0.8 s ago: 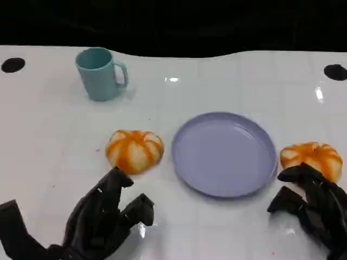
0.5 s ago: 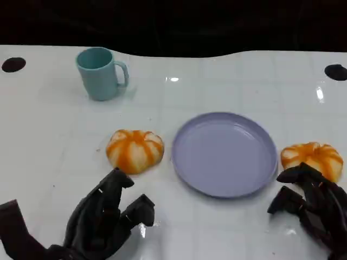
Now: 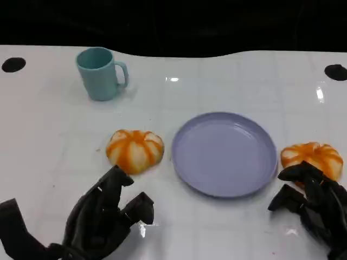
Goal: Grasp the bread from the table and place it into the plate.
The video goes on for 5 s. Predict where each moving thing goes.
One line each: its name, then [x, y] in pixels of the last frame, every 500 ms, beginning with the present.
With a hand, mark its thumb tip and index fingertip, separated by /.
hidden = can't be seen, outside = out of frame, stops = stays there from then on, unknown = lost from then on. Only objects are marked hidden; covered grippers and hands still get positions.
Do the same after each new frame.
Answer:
orange-striped bread roll: [134, 151] [134, 151] [134, 151] [134, 151] [135, 151] [136, 151] [135, 150] [135, 149] [139, 122] [174, 105] [210, 114]
left black robot hand: [149, 222]/[132, 181] [152, 198]/[149, 149] [149, 182]/[156, 127] [142, 176]/[152, 120] [141, 170]/[148, 122] [139, 166]/[146, 129] [139, 165]/[146, 132] [139, 164]/[146, 136] [143, 142]/[148, 114] [174, 128]/[179, 96] [207, 134]/[217, 102]

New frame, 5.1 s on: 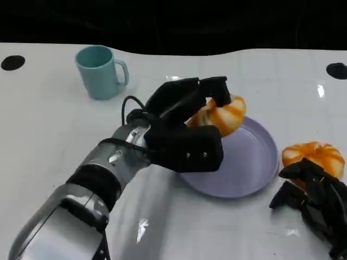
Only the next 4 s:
orange-striped bread roll: [217, 116] [231, 138] [221, 162] [222, 164] stops
left black robot hand: [213, 136]/[225, 104] [227, 155]/[240, 126] [223, 151]/[240, 114] [212, 141]/[228, 101] [201, 131]/[215, 88] [195, 123]/[210, 79] [170, 186]/[163, 146] [153, 225]/[133, 185] [148, 226]/[129, 184]
right black robot hand: [271, 206]/[280, 174] [269, 205]/[280, 172] [269, 205]/[280, 172] [270, 207]/[280, 174] [271, 208]/[280, 175] [271, 209]/[280, 175] [269, 211]/[278, 177] [268, 213]/[277, 179] [268, 216]/[277, 181]

